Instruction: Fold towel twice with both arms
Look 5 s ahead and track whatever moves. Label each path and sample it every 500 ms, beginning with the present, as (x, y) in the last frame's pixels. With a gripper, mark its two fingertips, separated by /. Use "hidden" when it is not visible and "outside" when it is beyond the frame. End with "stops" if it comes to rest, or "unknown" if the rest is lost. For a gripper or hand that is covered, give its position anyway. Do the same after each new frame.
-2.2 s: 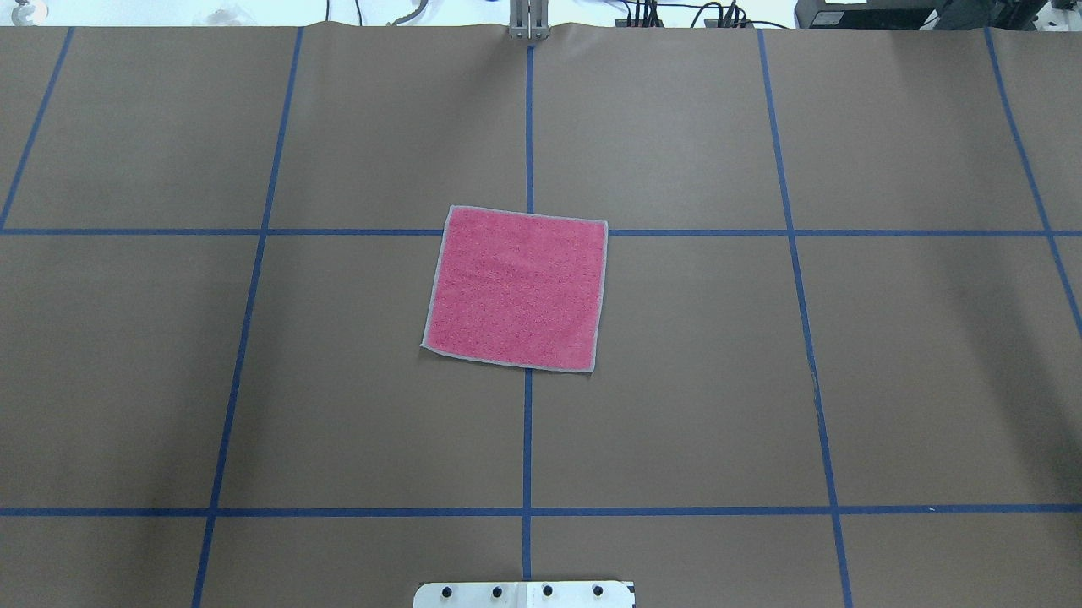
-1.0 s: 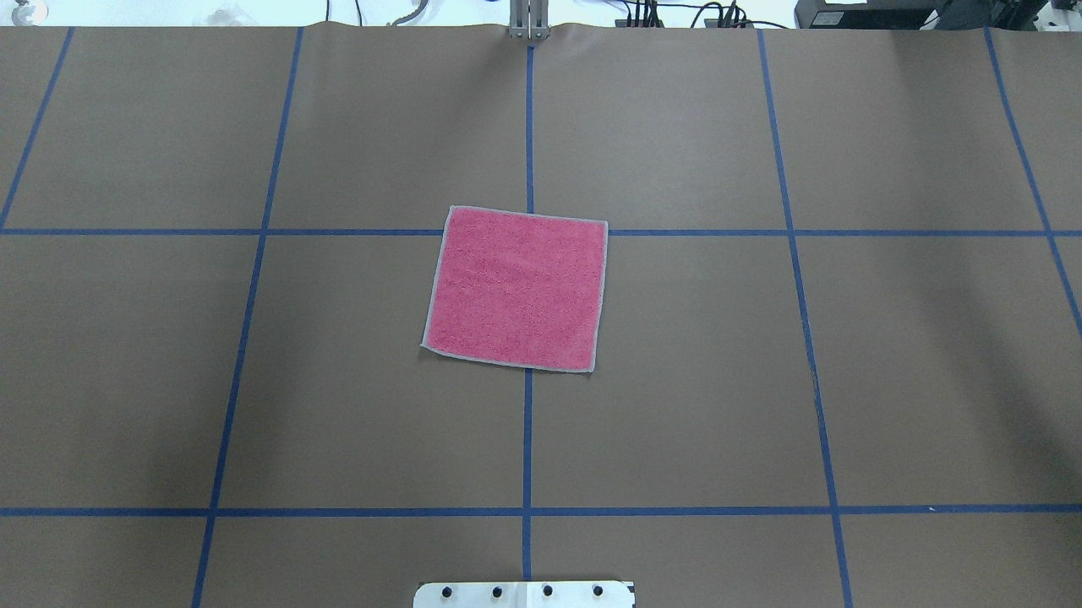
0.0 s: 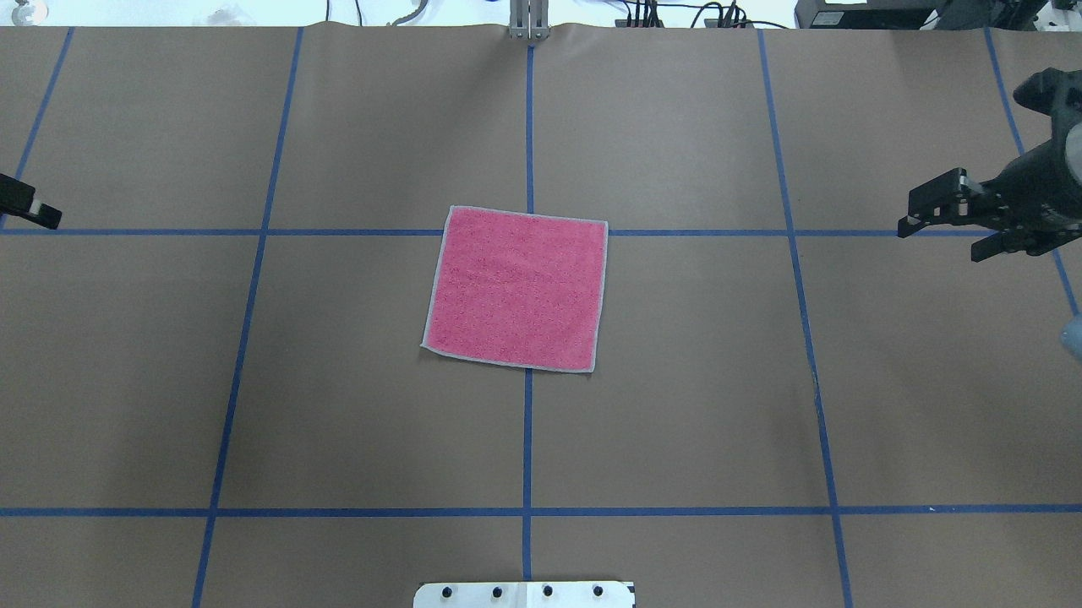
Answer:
robot's left gripper: outside/(55, 224) (145, 250)/(203, 230) (293, 288)/(349, 260) (394, 322)/(447, 293) (412, 331)/(448, 312) (416, 334)/(443, 320) (415, 343)/(443, 330) (420, 351)/(443, 340) (432, 346)/(433, 346) stops
robot's right gripper: (903, 232)/(972, 253) (776, 257)/(842, 289) (689, 284)/(749, 326) (661, 299)/(722, 337) (659, 301)/(720, 339) (657, 303)/(718, 341) (657, 305)/(718, 342) (657, 305)/(718, 342) (657, 306)/(718, 343) (650, 319)/(712, 354) (616, 348)/(678, 378)

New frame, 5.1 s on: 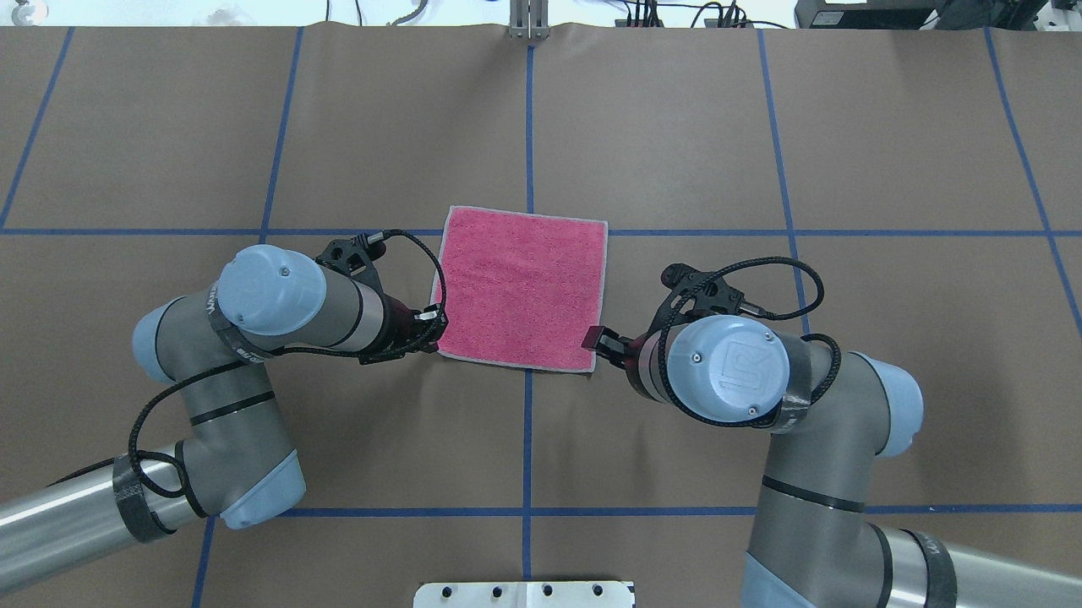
robot's right gripper: (604, 350)/(665, 380) (583, 355)/(634, 381) (580, 357)/(612, 375) (583, 359)/(607, 373) (574, 353)/(598, 369) (574, 356)/(598, 372) (577, 362)/(603, 378) (579, 365)/(596, 376) (583, 367)/(592, 373) (588, 366)/(589, 366) (606, 364)/(606, 364)

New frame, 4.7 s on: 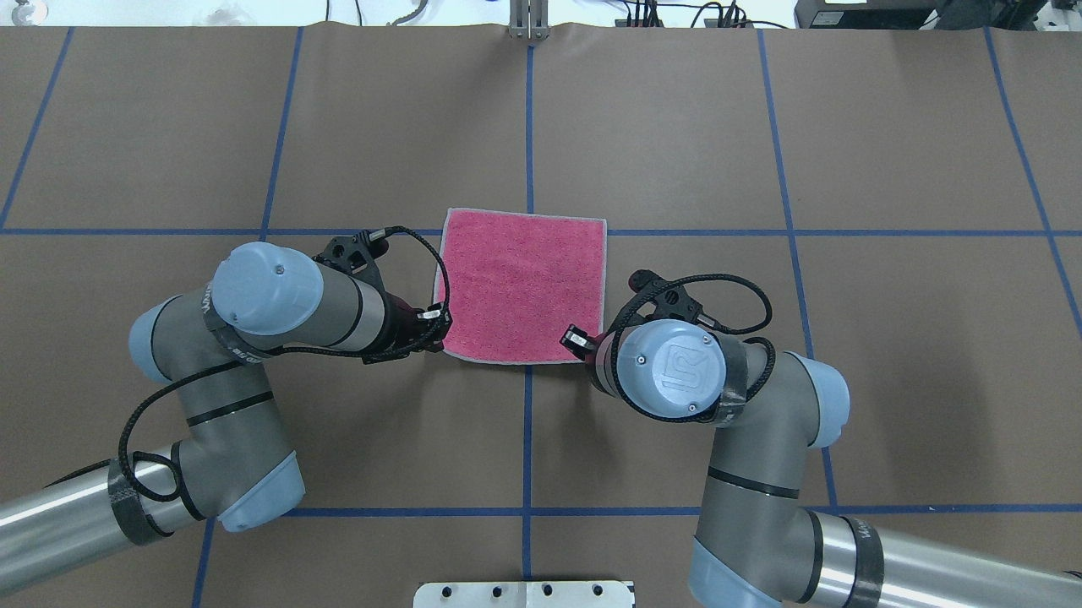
pink and grey towel: (522, 287) (529, 307) (529, 326) (529, 317) (529, 309) (530, 306) stops
robot's left gripper: (439, 346)/(440, 345) (446, 355)/(447, 355) (447, 365)/(448, 364) (444, 355)/(445, 355) (451, 328)/(451, 328) (457, 302)/(457, 301) (455, 294)/(456, 294) (459, 286)/(460, 286) (458, 277)/(459, 276) stops
robot's right gripper: (594, 362)/(595, 362) (610, 365)/(610, 365) (612, 375)/(612, 375) (618, 358)/(618, 358) (616, 327)/(617, 327) (621, 309)/(622, 310) (625, 298)/(625, 298) (616, 286)/(617, 286) (610, 278)/(610, 278) stops

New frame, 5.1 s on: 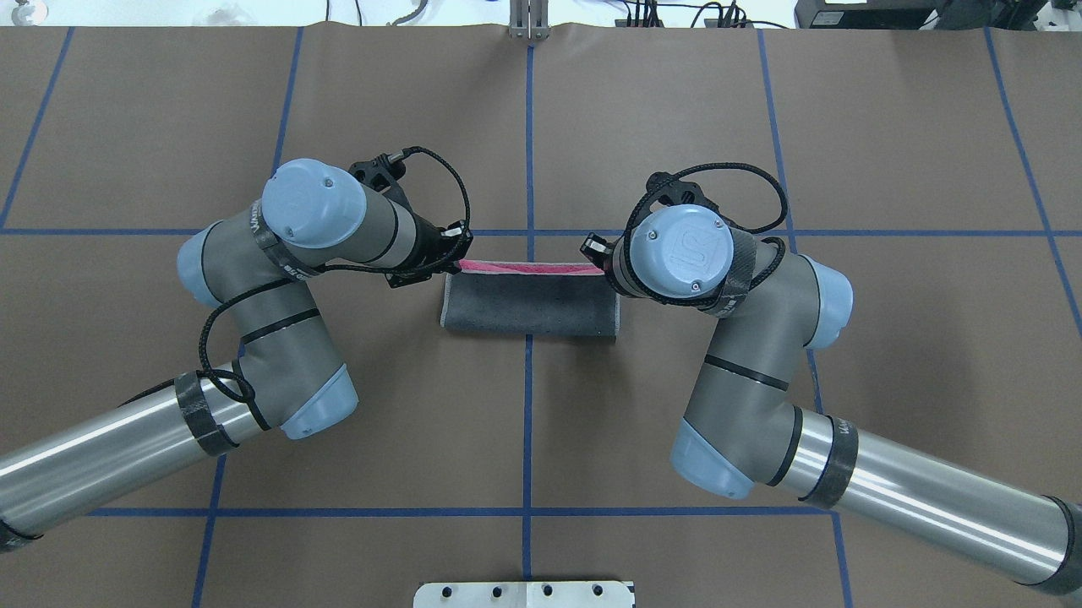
robot's left gripper: (455, 268)/(456, 267) (452, 267)/(461, 262) (432, 267)/(478, 240) (414, 290)/(466, 264) (417, 316)/(467, 293) (436, 334)/(468, 319) (441, 335)/(466, 323) (441, 334)/(464, 323) (441, 329)/(461, 319) stops
robot's right gripper: (616, 274)/(616, 274) (610, 263)/(623, 271) (603, 235)/(656, 264) (660, 223)/(720, 242) (745, 207)/(808, 213) (814, 200)/(877, 196) stops

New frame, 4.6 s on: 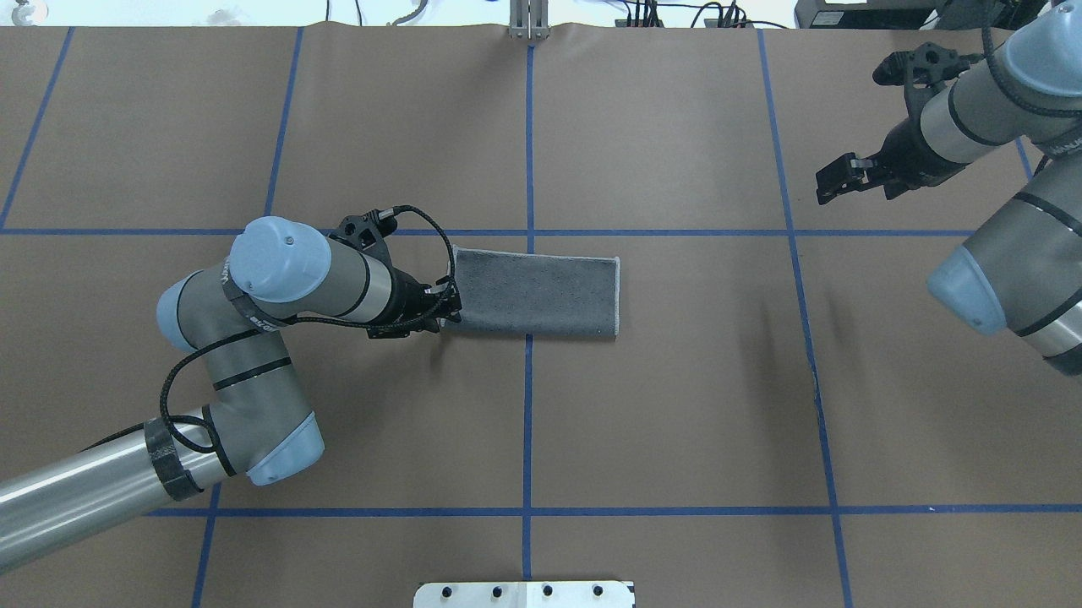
pink and grey towel: (531, 294) (531, 294) (530, 294) (521, 292) (472, 301) (457, 306) (472, 304) (489, 304) (496, 306) stops
robot's left gripper: (438, 327)/(458, 317) (439, 327)/(456, 319) (448, 322)/(448, 322) (435, 310)/(435, 310) (382, 317)/(382, 317) (370, 314)/(371, 313) (427, 296)/(428, 296) (495, 300)/(495, 300) (524, 297)/(524, 297) (532, 309)/(533, 309) (539, 324)/(539, 323)
robot's right gripper: (822, 198)/(885, 193) (822, 198)/(885, 193) (822, 198)/(885, 193) (830, 204)/(892, 199) (833, 206)/(896, 201) (852, 215)/(915, 208) (862, 216)/(925, 208) stops

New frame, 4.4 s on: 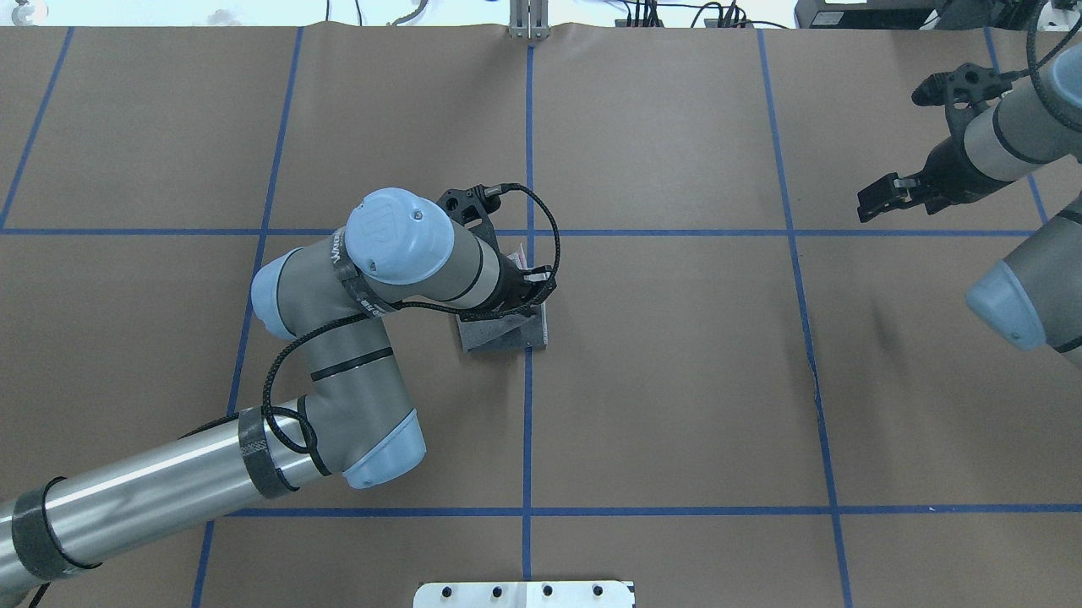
robot's left gripper: (532, 308)/(532, 308) (539, 323)/(539, 322) (532, 329)/(551, 323) (495, 314)/(554, 294) (366, 290)/(435, 289) (158, 245)/(229, 264) outside outside outside outside outside
robot's right gripper: (864, 216)/(926, 208) (863, 216)/(926, 209) (864, 217)/(926, 209) (870, 214)/(932, 205) (979, 208)/(1042, 193) outside outside outside stops

